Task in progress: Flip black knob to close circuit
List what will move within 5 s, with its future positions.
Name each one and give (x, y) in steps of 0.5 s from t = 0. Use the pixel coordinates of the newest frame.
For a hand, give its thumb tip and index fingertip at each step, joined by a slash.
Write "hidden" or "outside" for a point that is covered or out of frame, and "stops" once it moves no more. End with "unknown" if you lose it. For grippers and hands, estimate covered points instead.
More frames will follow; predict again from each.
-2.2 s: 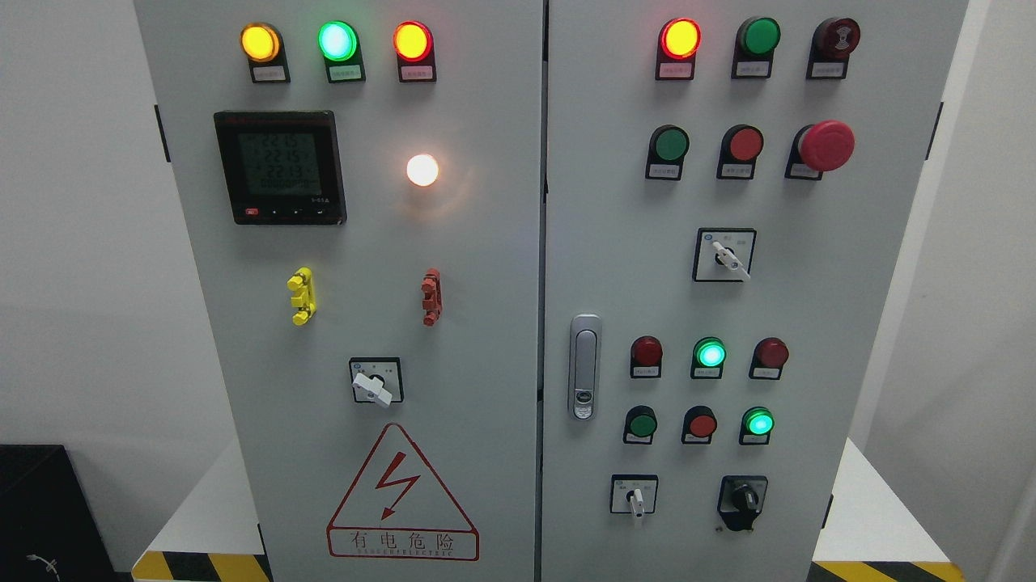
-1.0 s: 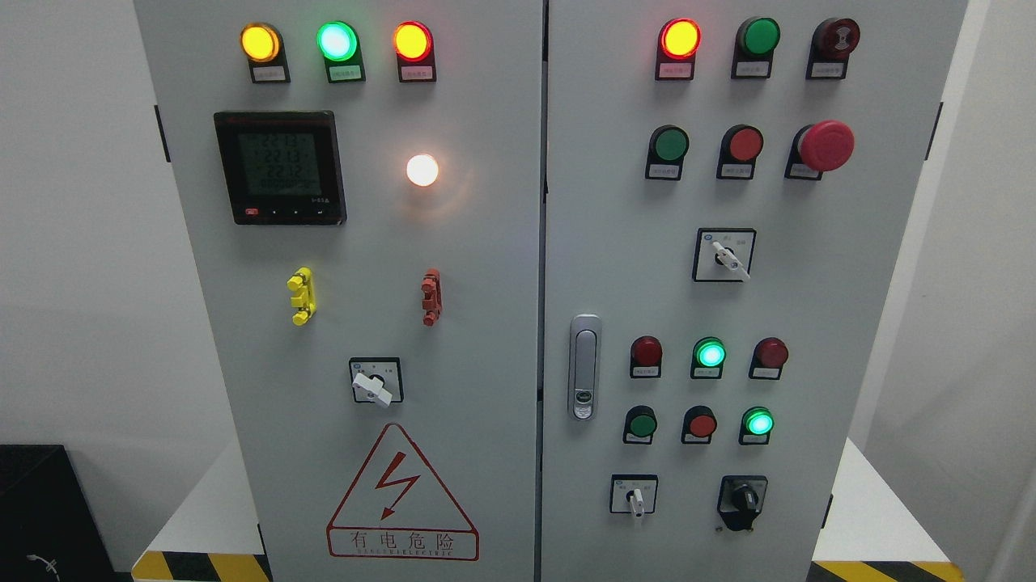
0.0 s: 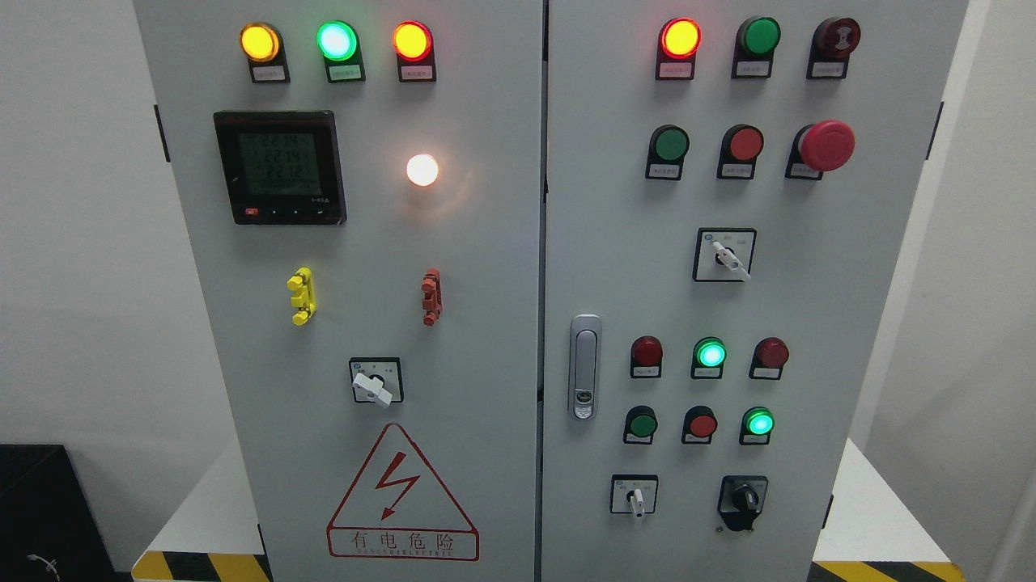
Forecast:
grey robot hand: outside outside outside outside outside outside outside outside (756, 576)/(813, 577) (749, 570)/(807, 577) (737, 559)/(796, 575)

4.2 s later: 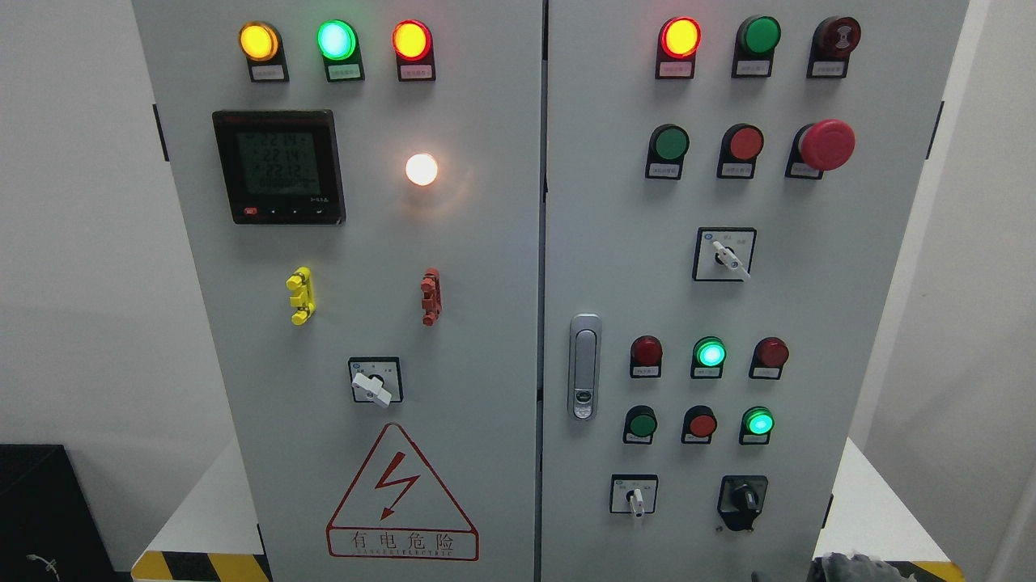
grey robot hand: (756, 576)/(813, 577) (744, 565)/(802, 576) (732, 555)/(792, 575) (721, 543)/(783, 572) (722, 531)/(785, 565) (727, 522)/(790, 559) (730, 518)/(792, 555) (731, 517)/(792, 555) (734, 518)/(797, 555) (737, 519)/(800, 554) (742, 520)/(804, 554)

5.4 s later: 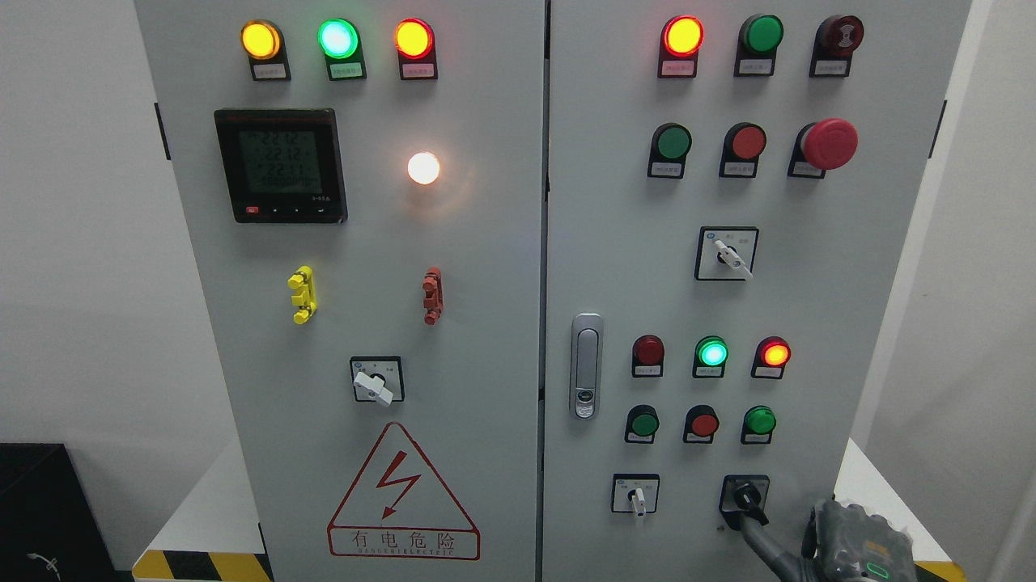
grey robot hand: (746, 521)/(808, 553) (749, 521)/(810, 552) (753, 522)/(813, 551) (753, 522)/(813, 551) (751, 522)/(811, 551) (744, 518)/(805, 549) (737, 514)/(799, 548) (731, 516)/(793, 551) (725, 524)/(786, 557) (722, 542)/(778, 560) (727, 565)/(768, 556)

